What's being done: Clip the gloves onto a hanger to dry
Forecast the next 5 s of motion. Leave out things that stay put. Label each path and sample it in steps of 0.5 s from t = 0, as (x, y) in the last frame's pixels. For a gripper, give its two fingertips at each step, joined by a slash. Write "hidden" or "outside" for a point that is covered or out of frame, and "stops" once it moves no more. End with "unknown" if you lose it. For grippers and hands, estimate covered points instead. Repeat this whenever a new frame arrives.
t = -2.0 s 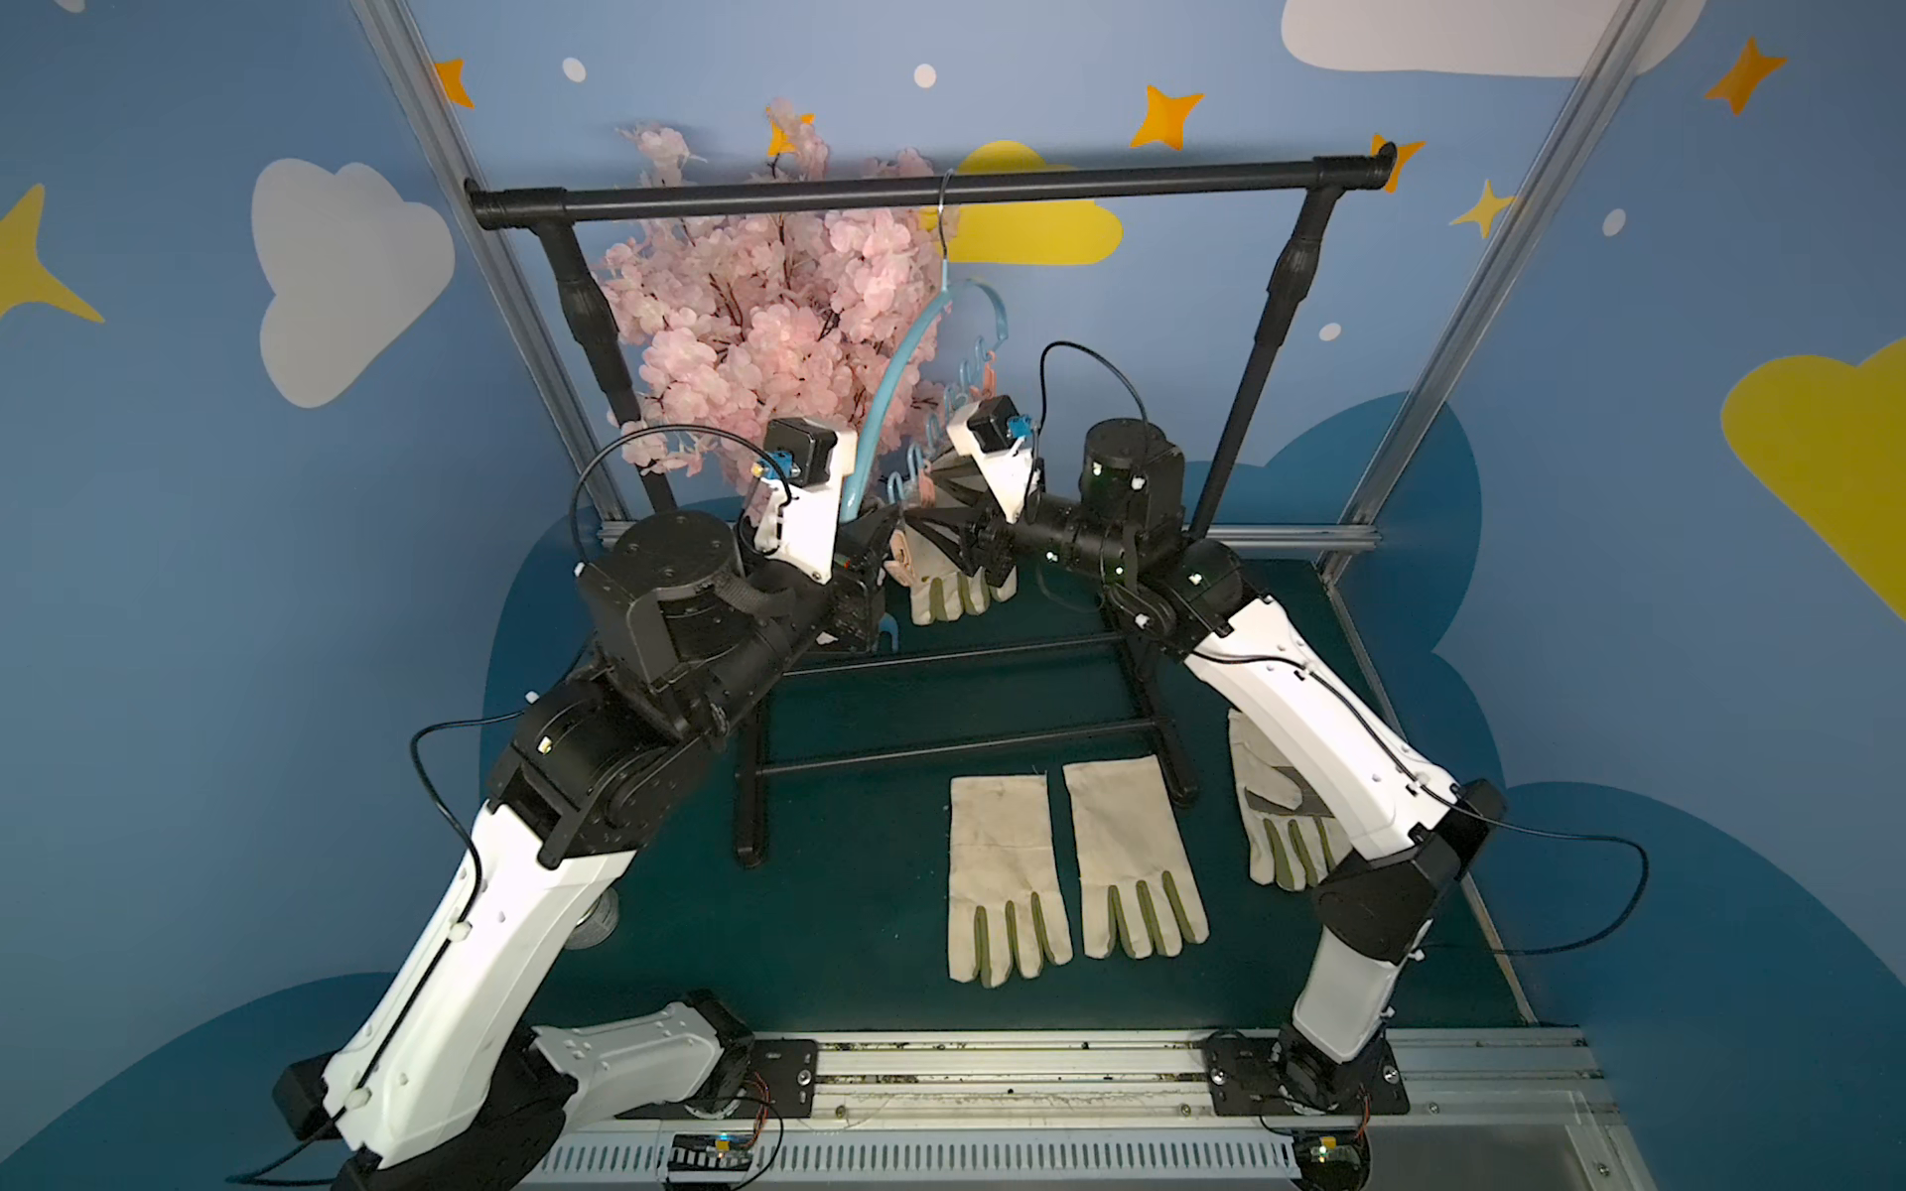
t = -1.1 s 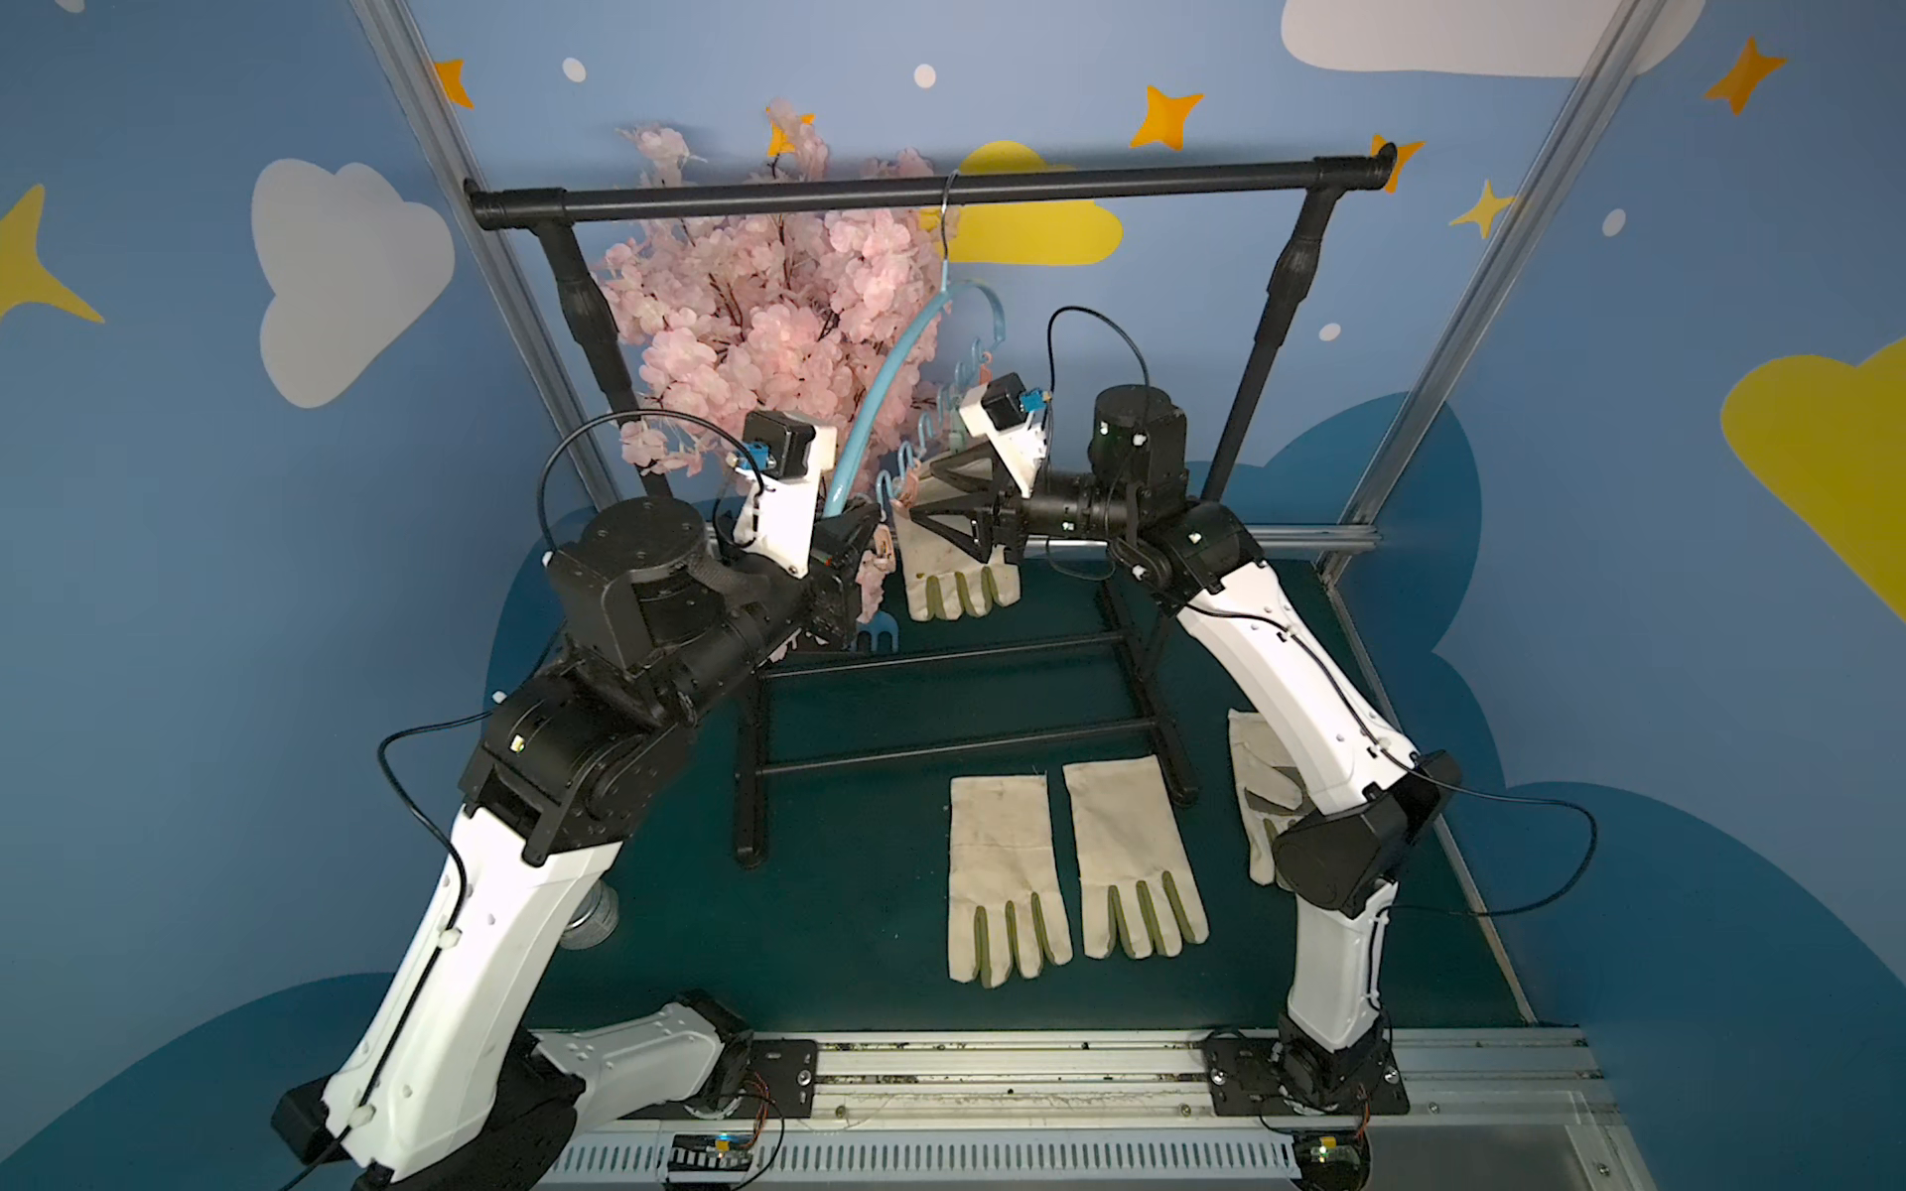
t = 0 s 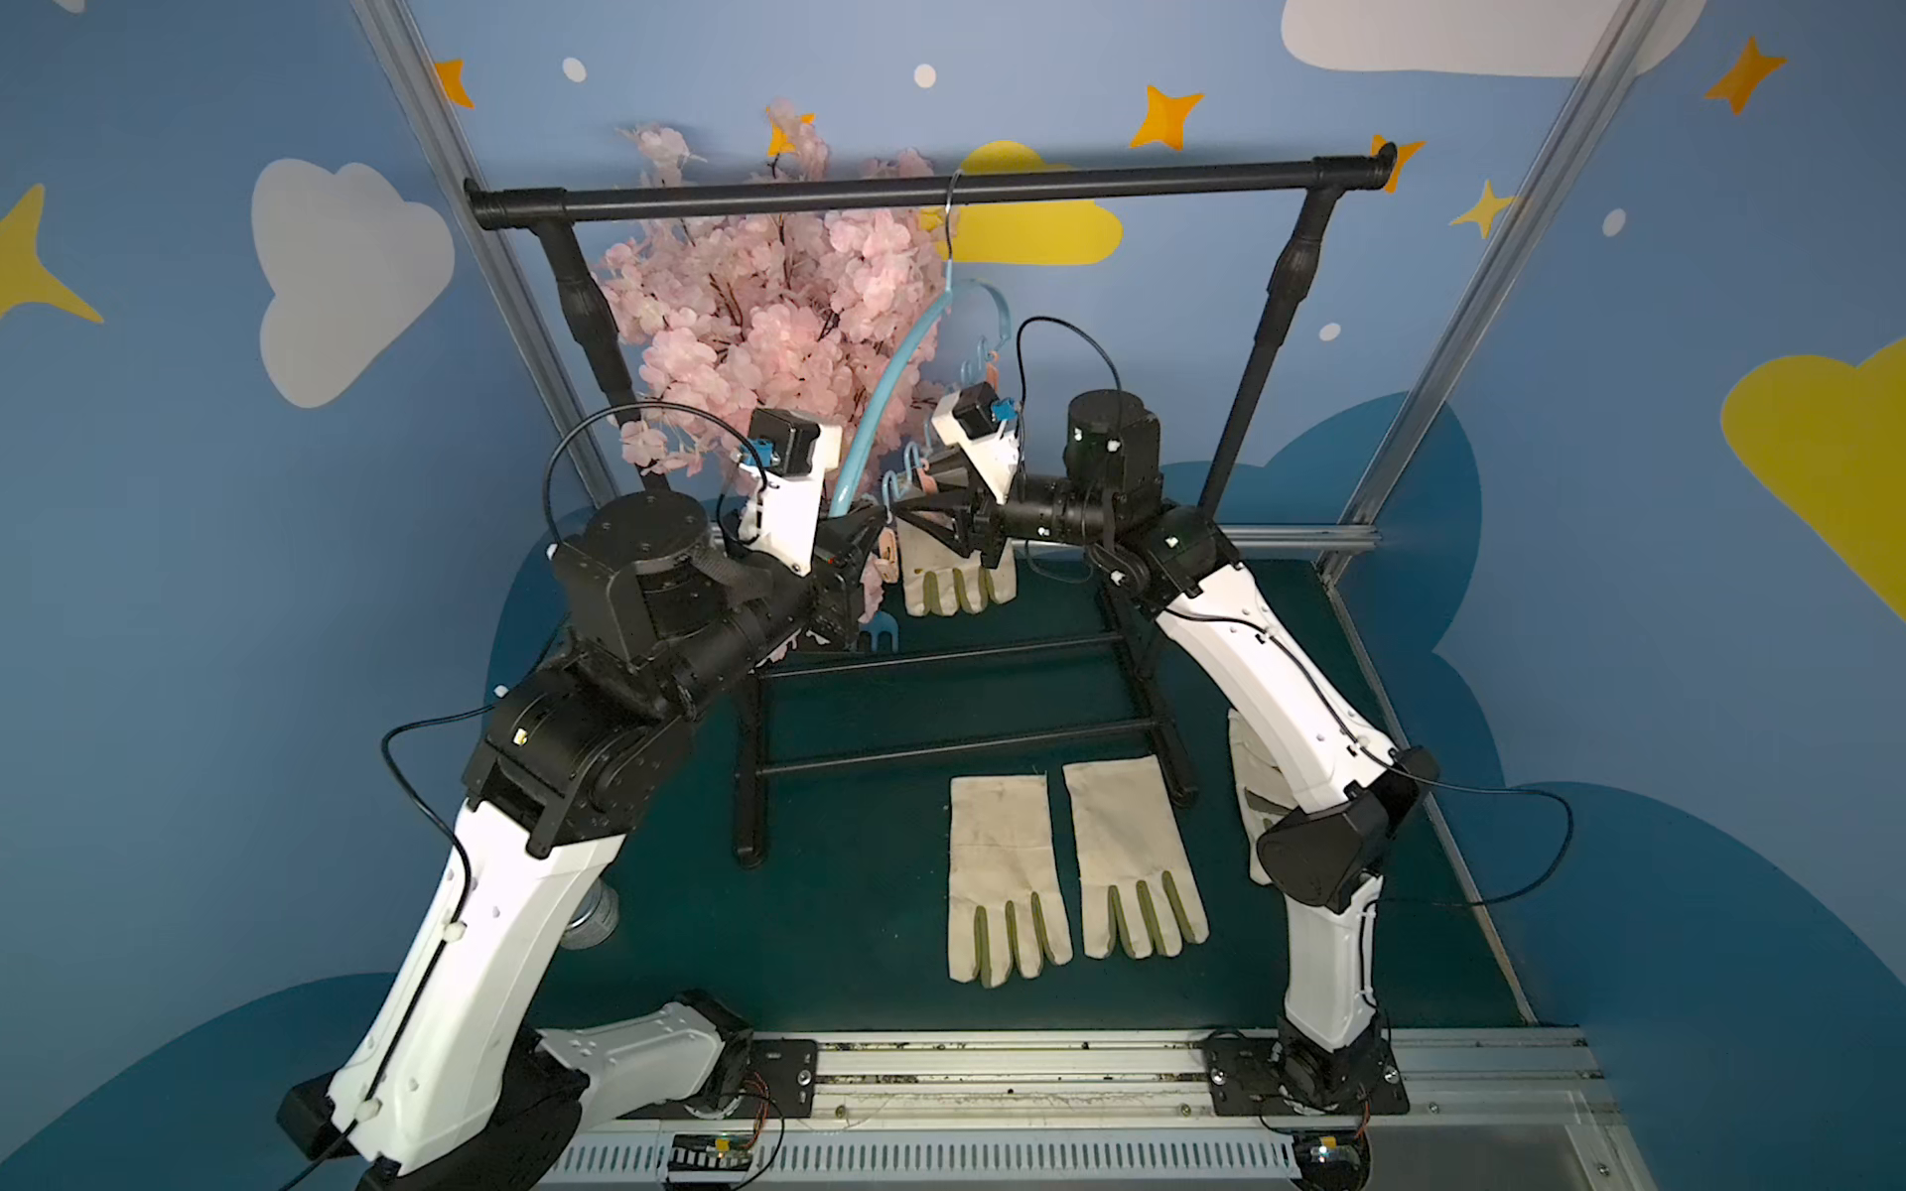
cream glove with green fingers: (1007, 878) (1007, 878) (1007, 878) (1007, 878) (1007, 878) (1007, 878) (1009, 874) (1001, 880) (946, 797) (900, 696) (888, 647)
robot's left gripper: (876, 510)/(886, 515) (876, 512)/(890, 519) (865, 518)/(885, 528) (798, 565)/(863, 592) (853, 801)/(891, 796) (938, 805)/(964, 796) (968, 799)/(996, 793) (969, 804)/(970, 804) (944, 727)/(945, 728) (893, 639)/(894, 639) (878, 566)/(879, 566)

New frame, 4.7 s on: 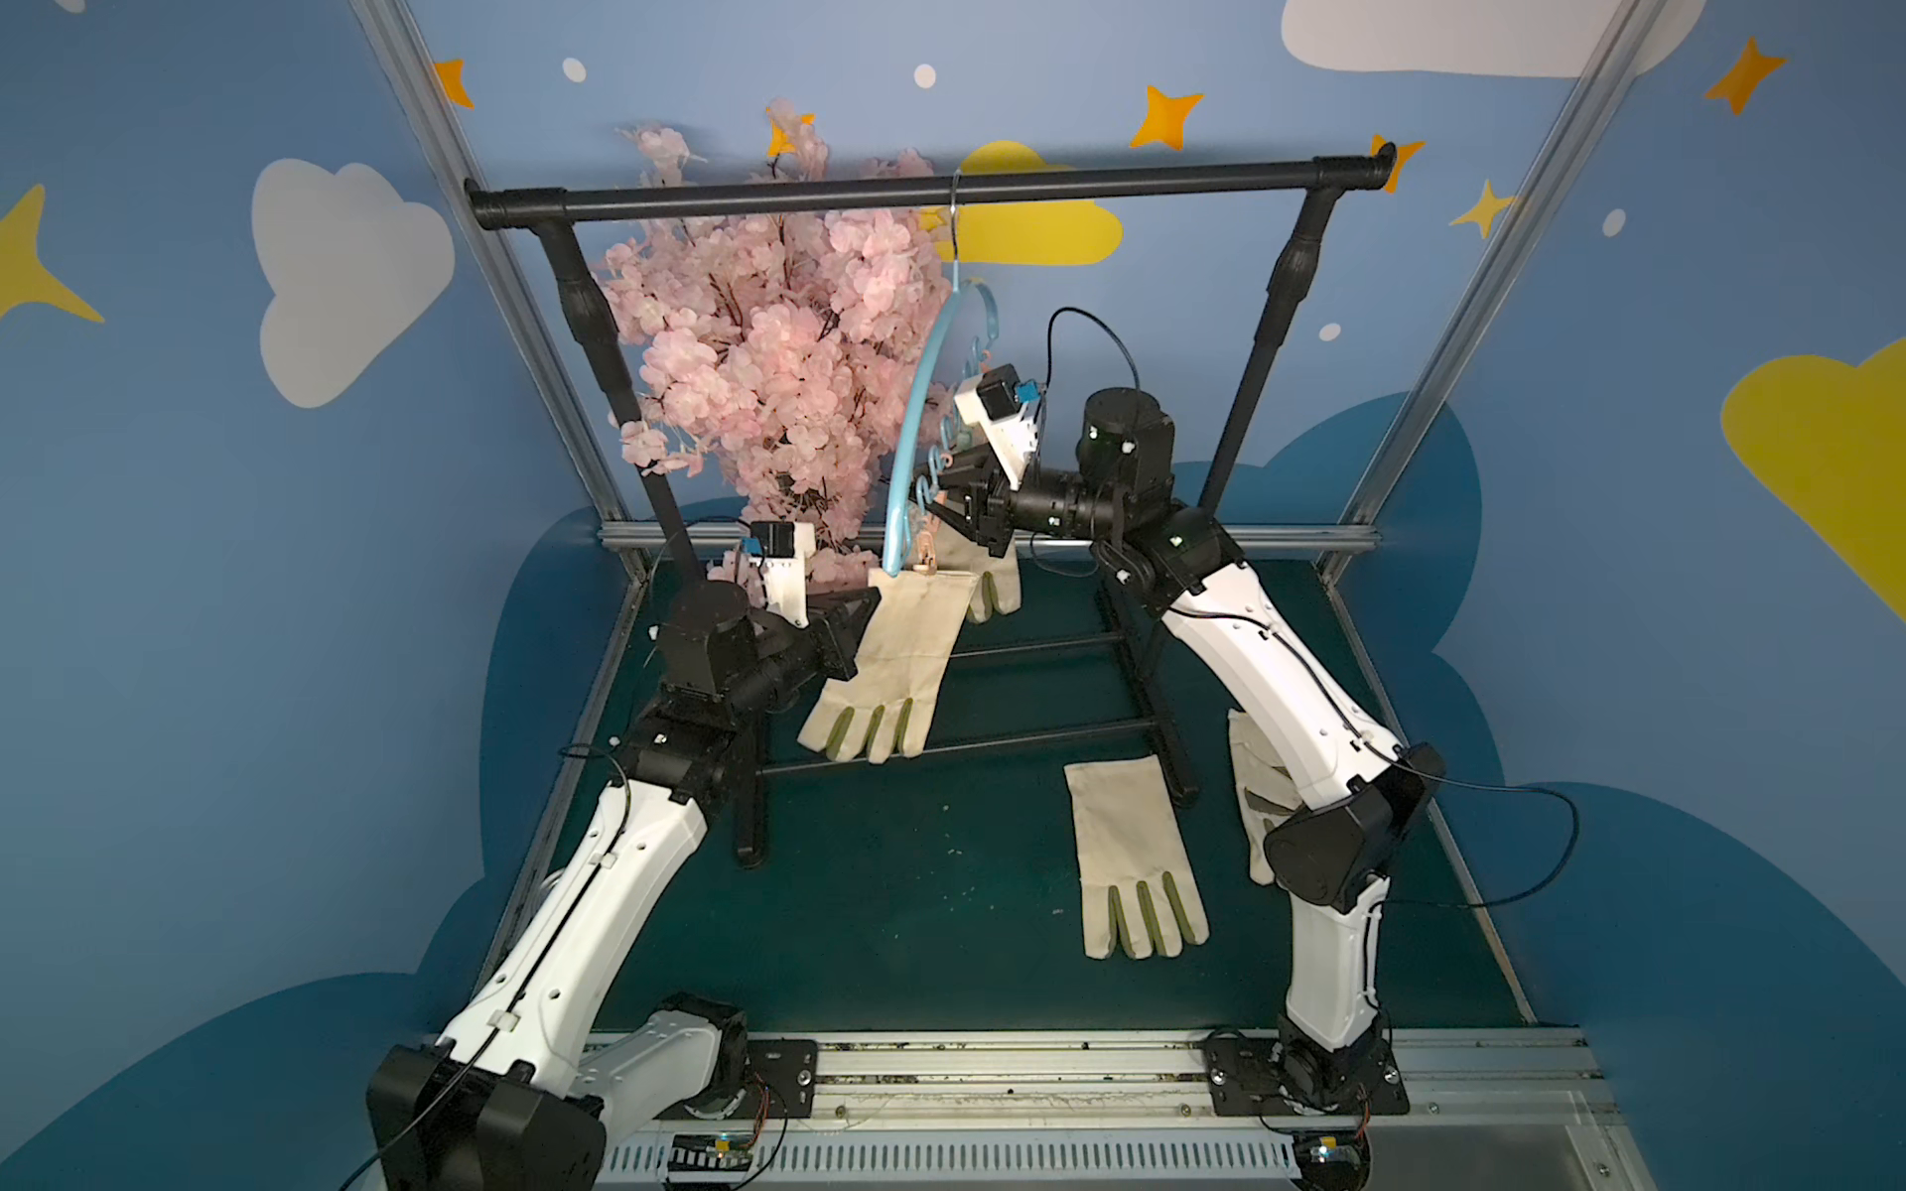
cream glove with green fingers: (965, 539) (959, 526) (954, 534) (960, 527) (962, 529) (973, 529) (988, 538) (1001, 533) stops
cream glove with green fingers: (890, 667) (886, 633) (876, 608) stops
robot's left gripper: (878, 596)/(879, 596) (875, 555)/(876, 555) (867, 529)/(868, 529) (863, 527)/(863, 528) (867, 532)/(867, 532) (872, 536)/(873, 536) (869, 534)/(869, 534) stops

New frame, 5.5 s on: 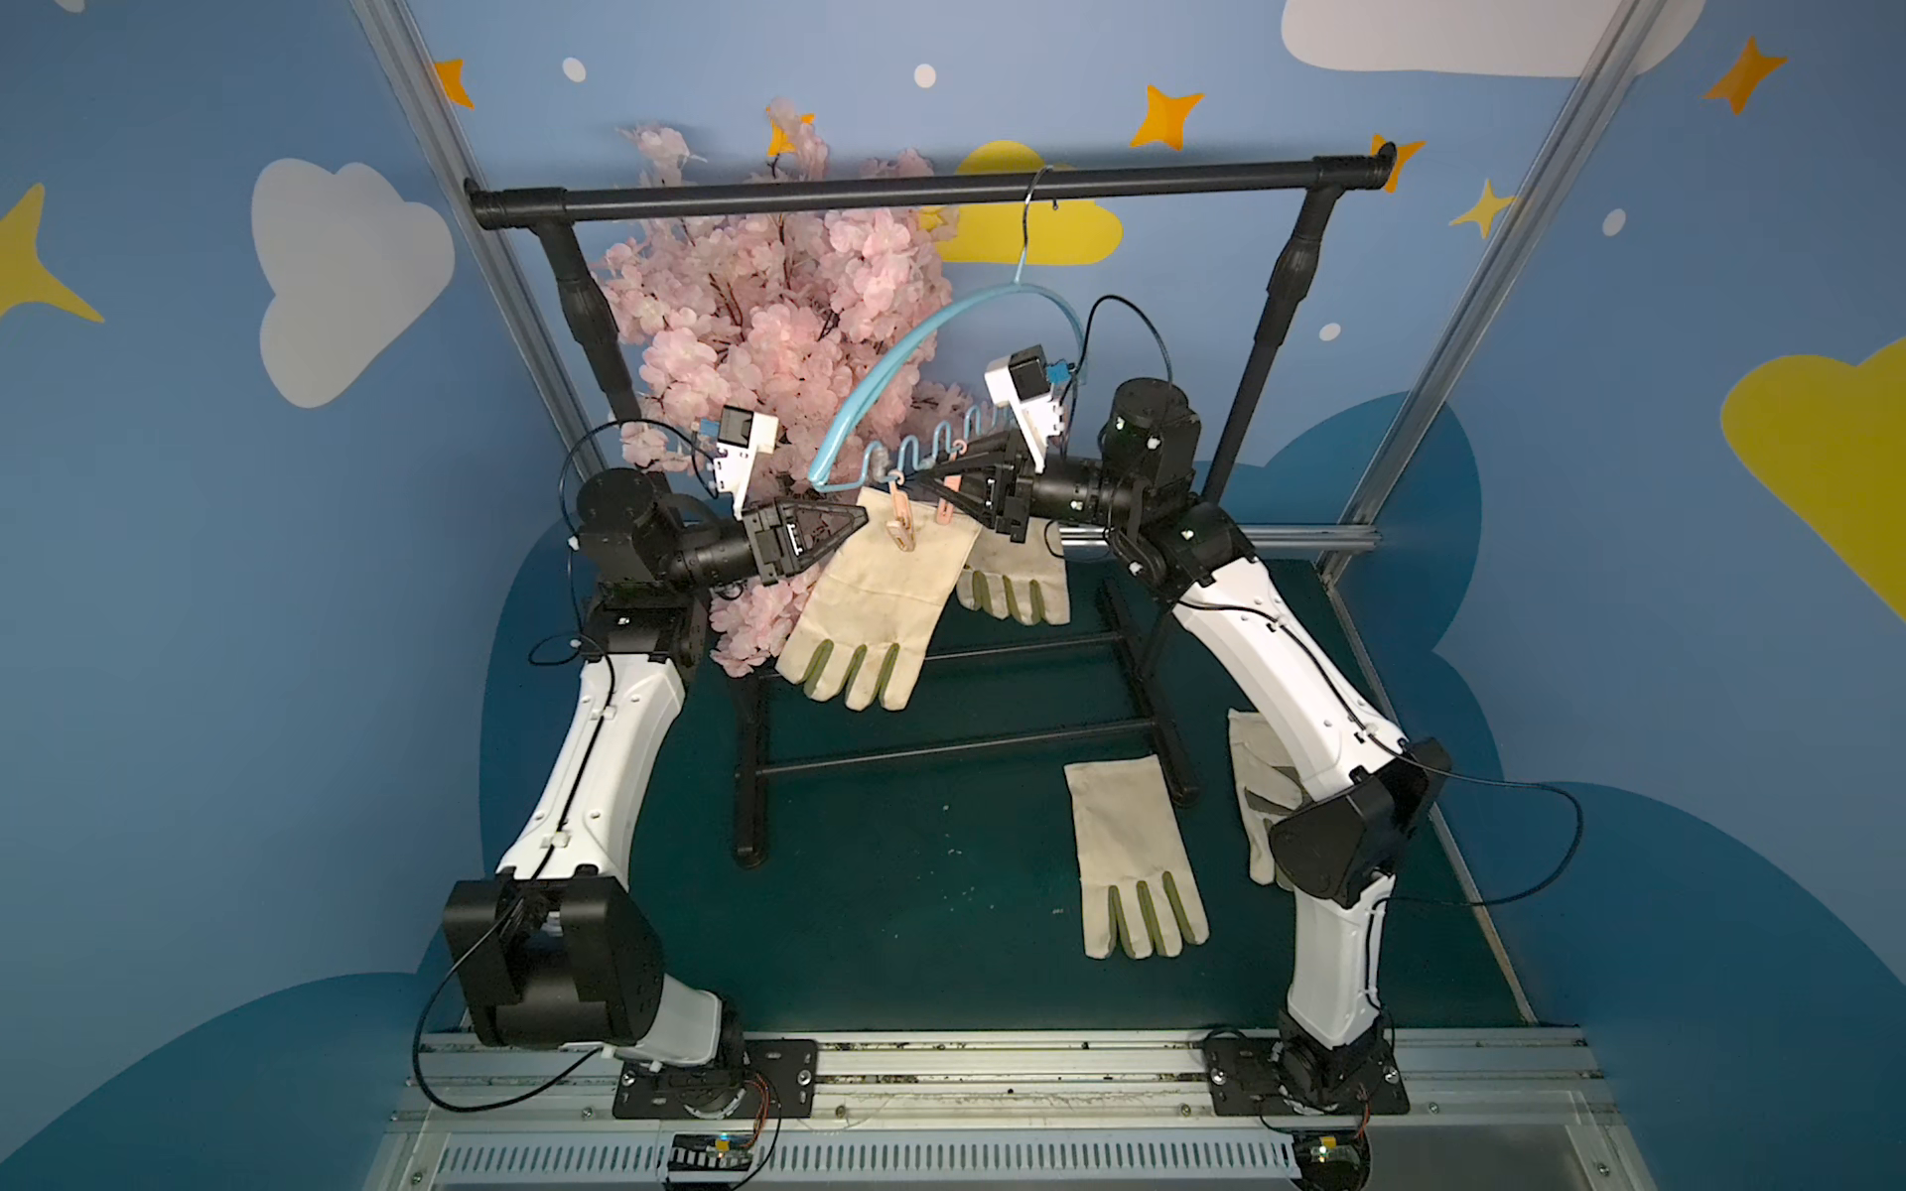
light blue clip hanger: (950, 381) (962, 382) (987, 390) (1003, 395) (999, 392) stops
cream glove with green fingers: (1010, 539) (1018, 538) (1040, 530) (1046, 523) (1038, 523) (1060, 524) (1051, 526) (1072, 515) (1057, 530) stops
cream glove with green fingers: (876, 601) (889, 590) (994, 575) (995, 587) (989, 581) (982, 574) (989, 573) (971, 587) (1012, 584) (965, 578) (1016, 590)
robot's left gripper: (864, 516)/(865, 516) (865, 507)/(865, 507) (859, 533)/(868, 536) (851, 571)/(876, 576) (843, 556)/(887, 572) (857, 520)/(909, 540) (860, 491)/(907, 506) (872, 489)/(893, 496) stops
robot's right gripper: (922, 482)/(927, 470) (920, 491)/(927, 471) (941, 510)/(962, 477) (995, 514)/(1026, 477) (957, 529)/(985, 488) (936, 523)/(964, 483) (935, 528)/(963, 488) (918, 554)/(944, 510) (908, 544)/(936, 500) (906, 539)/(928, 504) (903, 529)/(921, 502)

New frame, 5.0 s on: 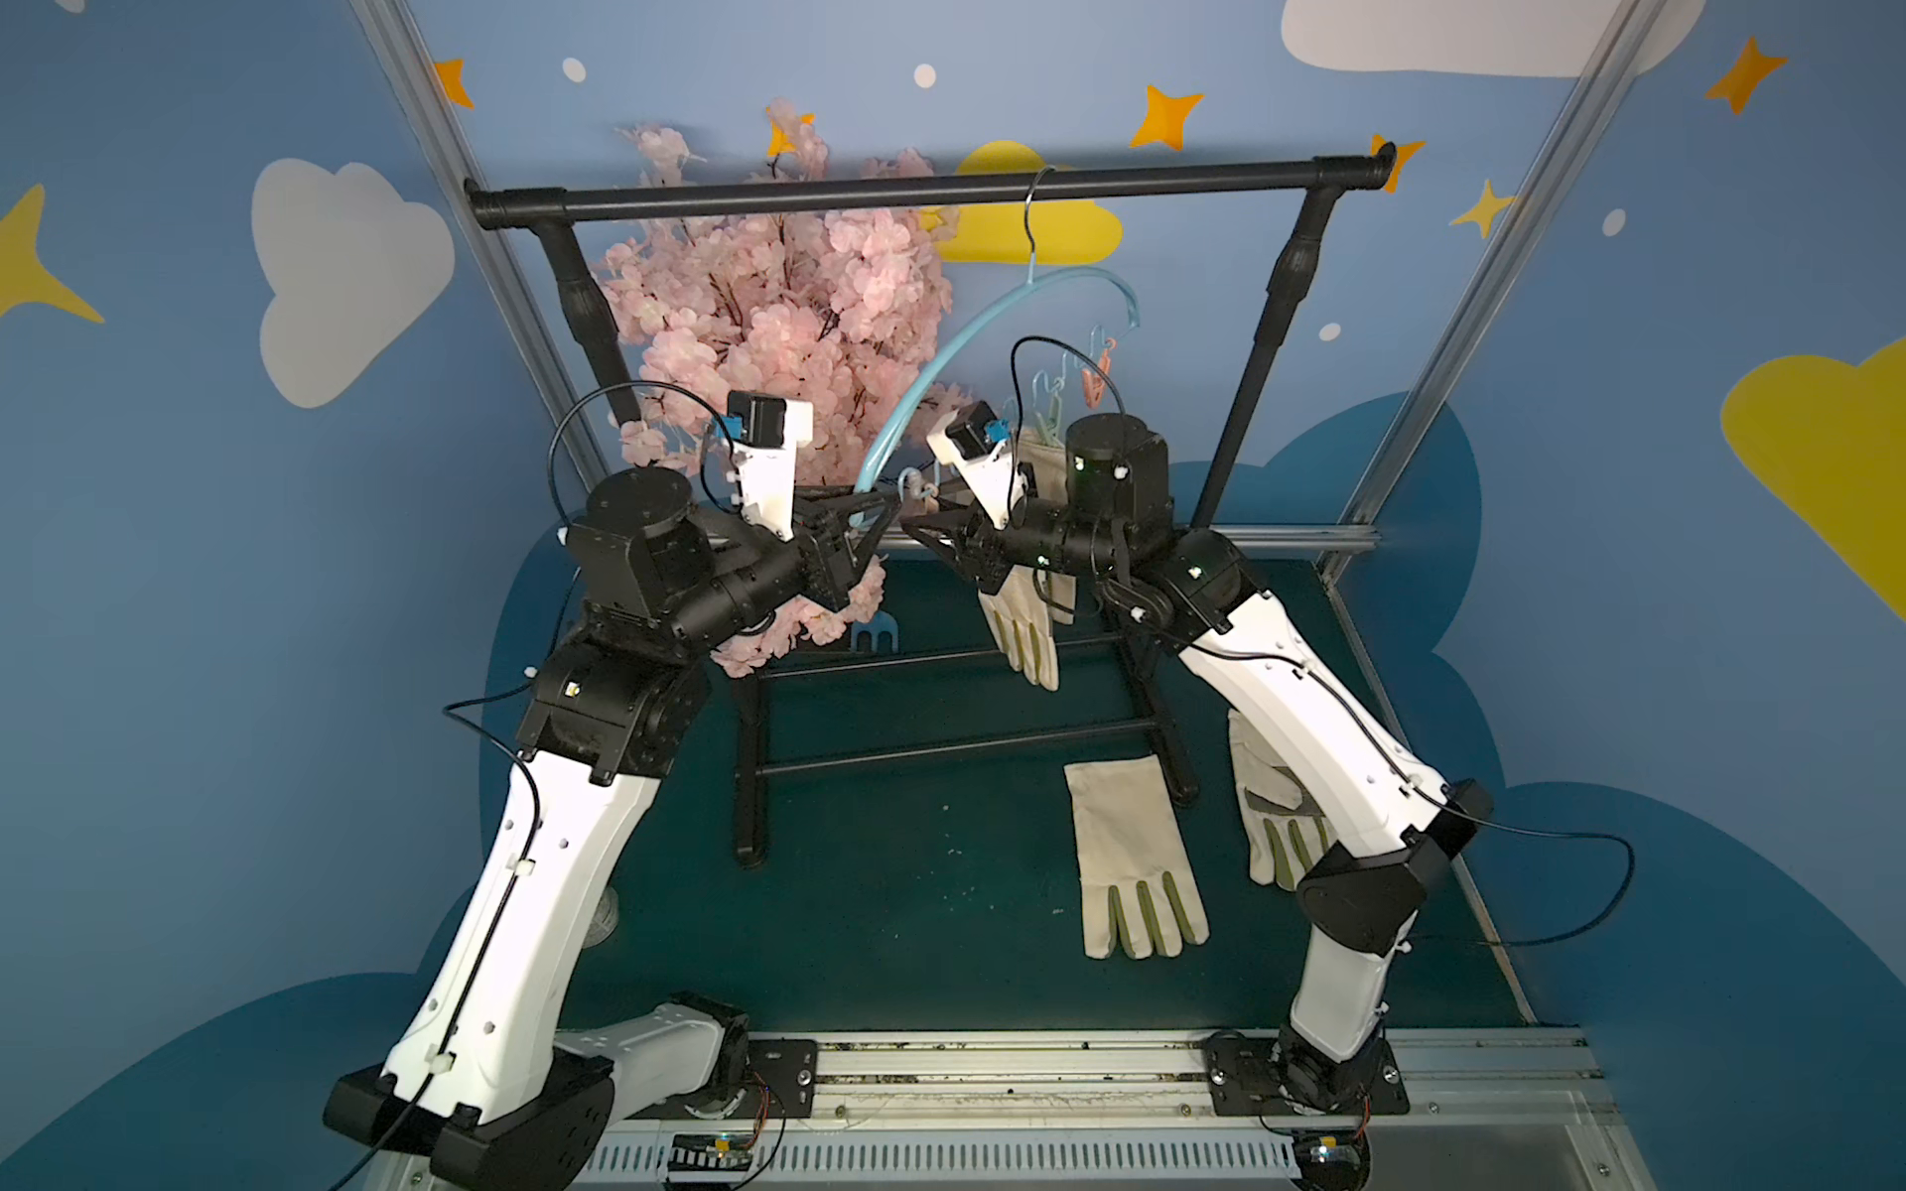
cream glove with green fingers: (1016, 590) (965, 569) (1004, 590) (967, 574) (997, 586) (962, 563) (998, 584) (979, 568) (985, 573) (988, 559) (989, 552)
cream glove with green fingers: (1132, 858) (1132, 858) (1132, 858) (1132, 858) (1132, 858) (1132, 858) (1132, 858) (1132, 847) (1028, 810) (943, 745) (916, 683)
robot's left gripper: (877, 492)/(897, 499) (877, 492)/(897, 499) (870, 491)/(905, 504) (812, 617)/(861, 631) (903, 818)/(933, 811) (1032, 799)/(1055, 792) (1074, 801)/(1098, 793) (1091, 782)/(1092, 782) (1046, 756)/(1047, 756) (944, 681)/(945, 681) (901, 622)/(901, 623)

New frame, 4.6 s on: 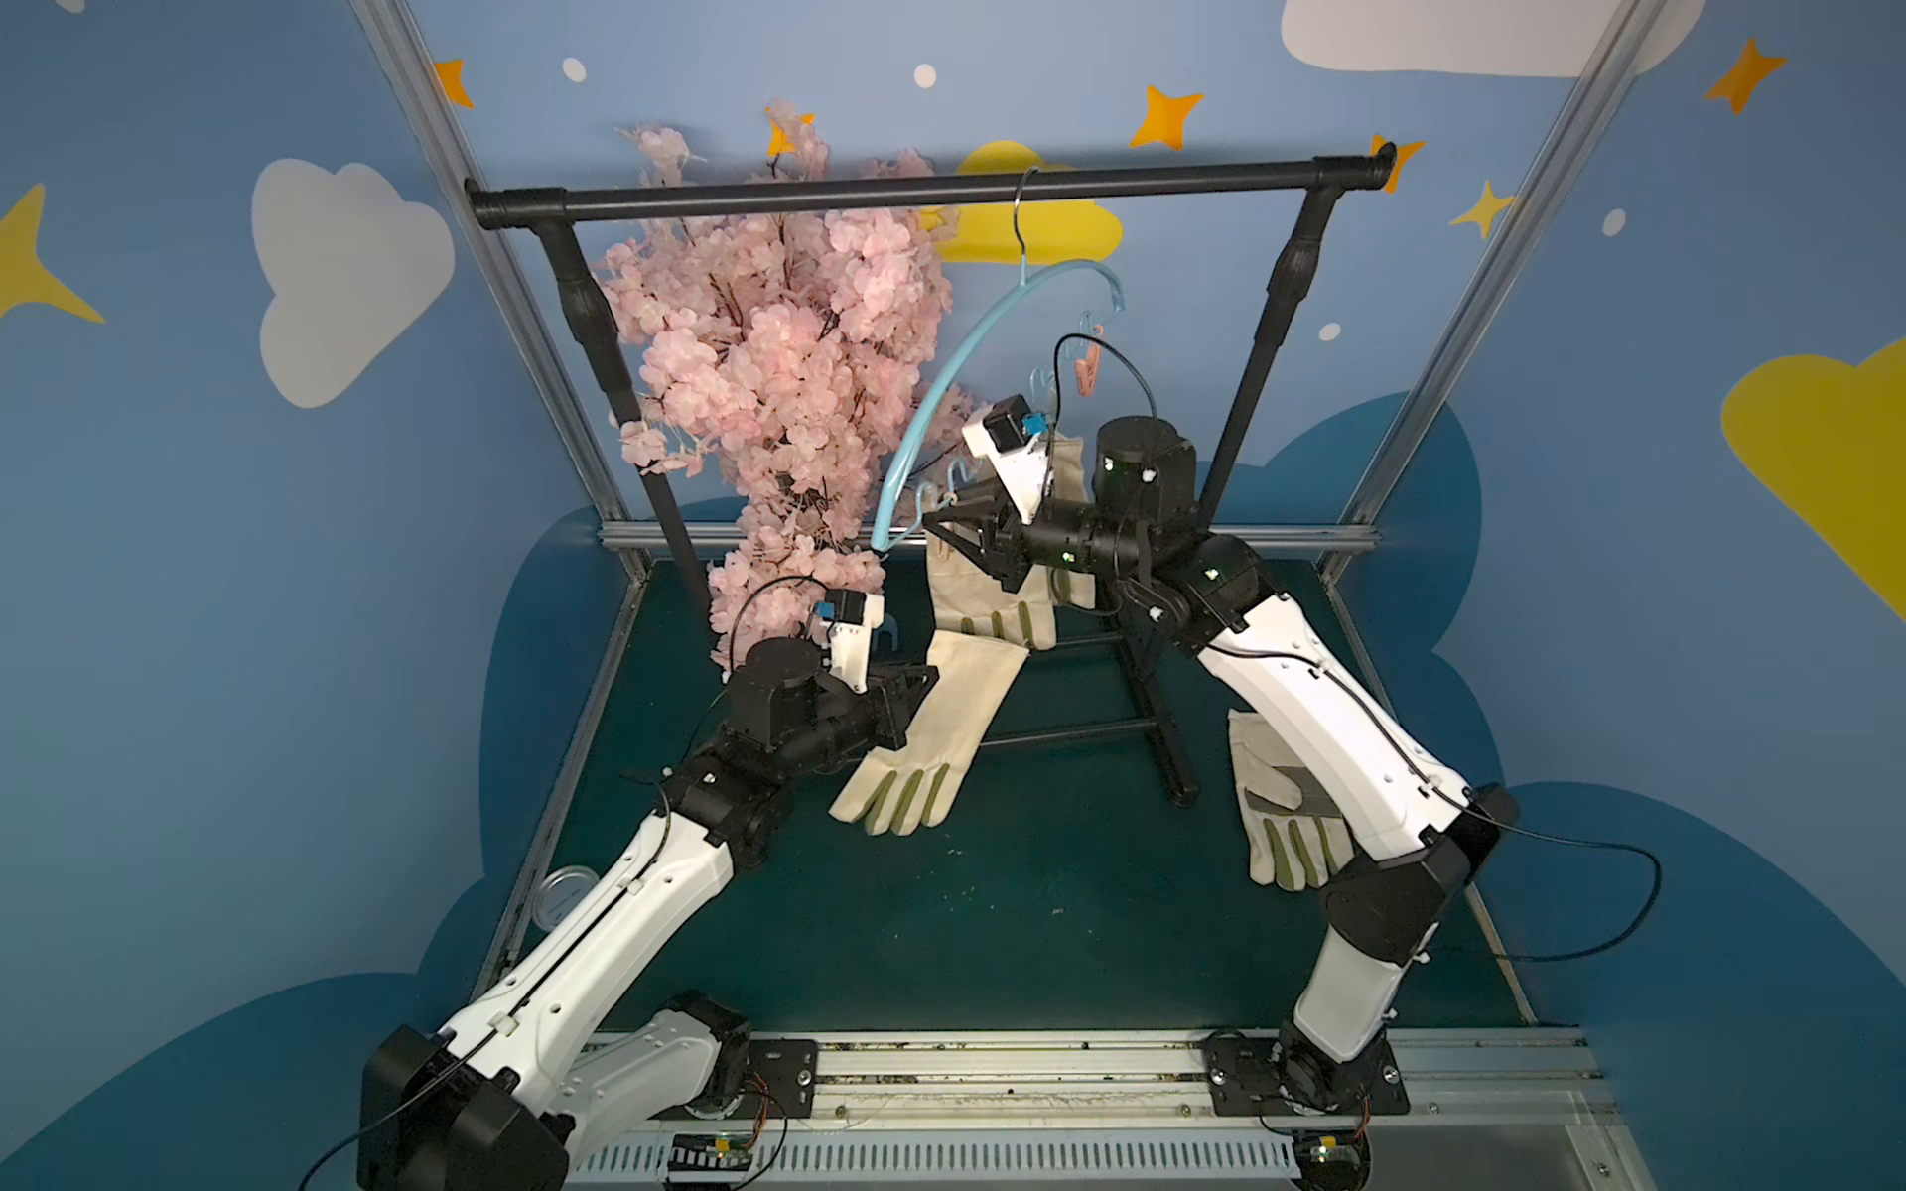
light blue clip hanger: (995, 390) (1001, 390) (1009, 388) (1016, 386) (1020, 383) (1024, 381) (1057, 388) (1064, 392) (1078, 391) (1074, 393) (1061, 384)
cream glove with green fingers: (1051, 521) (1059, 519) (1068, 527) (1081, 535) (1075, 533) (1095, 533) (1084, 526) (1037, 518) (1056, 504) stops
cream glove with green fingers: (989, 557) (989, 551) (1019, 567) (1019, 572) (1008, 556) (1004, 562) (1061, 565) (1019, 570) (1048, 561) (1039, 577) (1047, 558)
cream glove with green fingers: (932, 735) (914, 675) (914, 651) (919, 646) (925, 636) (923, 634) (1018, 632) (1028, 644) (1043, 638) (1049, 642) (1007, 625)
robot's left gripper: (937, 677)/(938, 677) (898, 613)/(899, 613) (905, 594)/(906, 594) (907, 589)/(908, 589) (907, 567)/(907, 567) (904, 567)/(906, 569) (881, 573)/(898, 579) (885, 546)/(918, 554) (896, 514)/(938, 517) (922, 438)/(964, 441) (944, 408)/(974, 410)
robot's right gripper: (927, 523)/(937, 508) (931, 522)/(939, 509) (937, 517)/(943, 504) (942, 514)/(947, 503) (941, 515)/(945, 505) (938, 526)/(952, 496) (994, 553)/(1024, 517) (1040, 558)/(1074, 522) (1074, 564)/(1111, 527) (1057, 520)/(1104, 479) (1022, 496)/(1069, 463)

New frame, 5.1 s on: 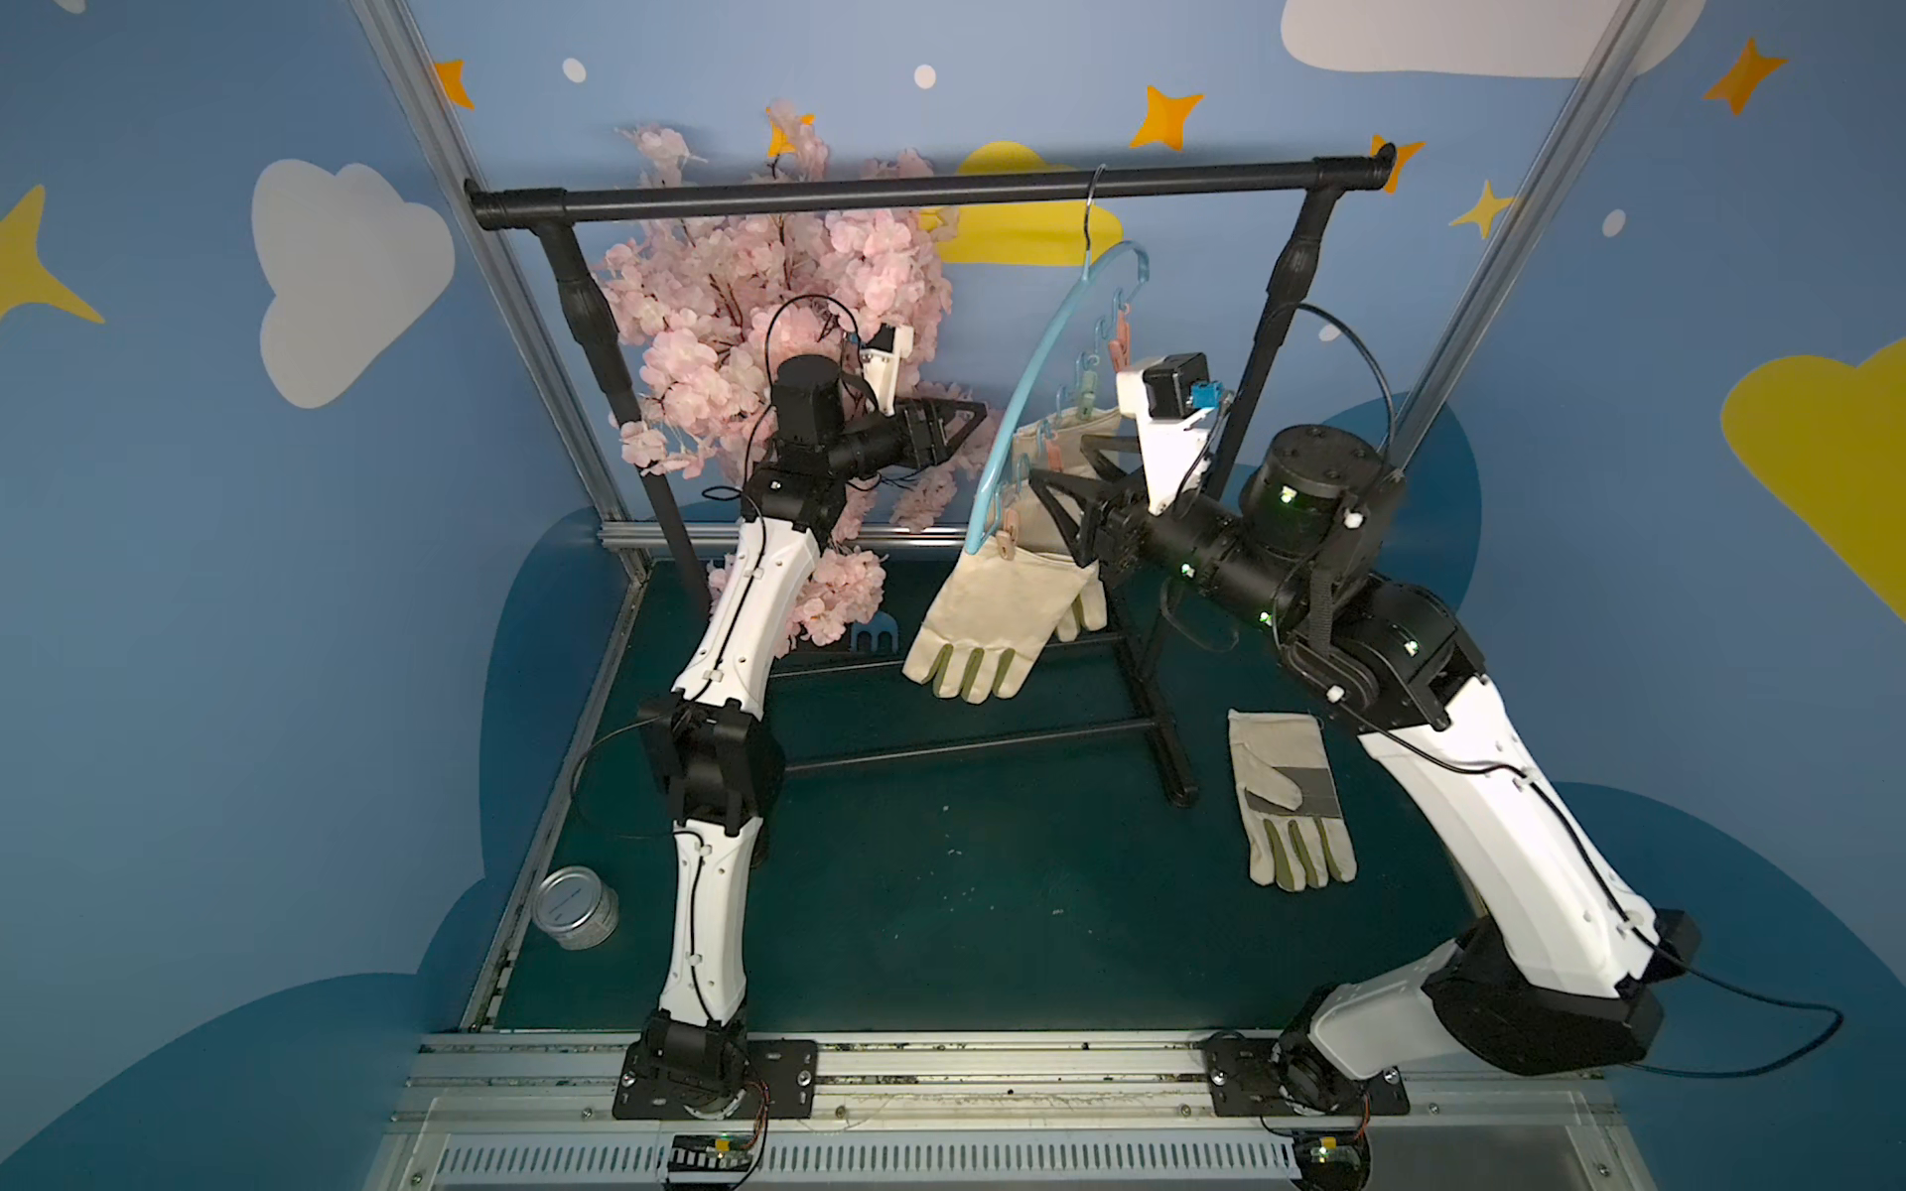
cream glove with green fingers: (1066, 506) (1096, 518) (1097, 518) (1099, 518) (1083, 512) (1057, 503) (1064, 508) (1024, 499) stops
cream glove with green fingers: (995, 619) (1024, 616) (1011, 618) (1003, 619) (1006, 623) (1016, 628) (1053, 639) (1038, 630) (1061, 637) (1039, 637) (1072, 646)
glove with grey patch: (1290, 798) (1290, 798) (1290, 798) (1290, 798) (1290, 798) (1290, 798) (1289, 800) (1282, 838) (1182, 848) (1107, 846) (1102, 846)
robot's left gripper: (954, 407)/(982, 409) (990, 451)/(1017, 453) (913, 425)/(953, 434) (869, 463)/(916, 474) (864, 498)/(915, 507) (865, 509)/(917, 516) (859, 523)/(912, 531) (857, 526)/(910, 535) (851, 529)/(905, 540) (907, 539)/(961, 553) (1036, 512)/(1112, 547)
robot's right gripper: (1028, 482)/(1075, 450) (992, 472)/(1036, 445) (979, 471)/(1014, 449) (970, 495)/(1009, 472) (1213, 619)/(1255, 619) (1244, 723)/(1270, 731) (1247, 729)/(1276, 740) (1250, 761)/(1252, 762) (1151, 784)/(1153, 785) (1070, 763)/(1090, 767) (1131, 686)/(1160, 692)

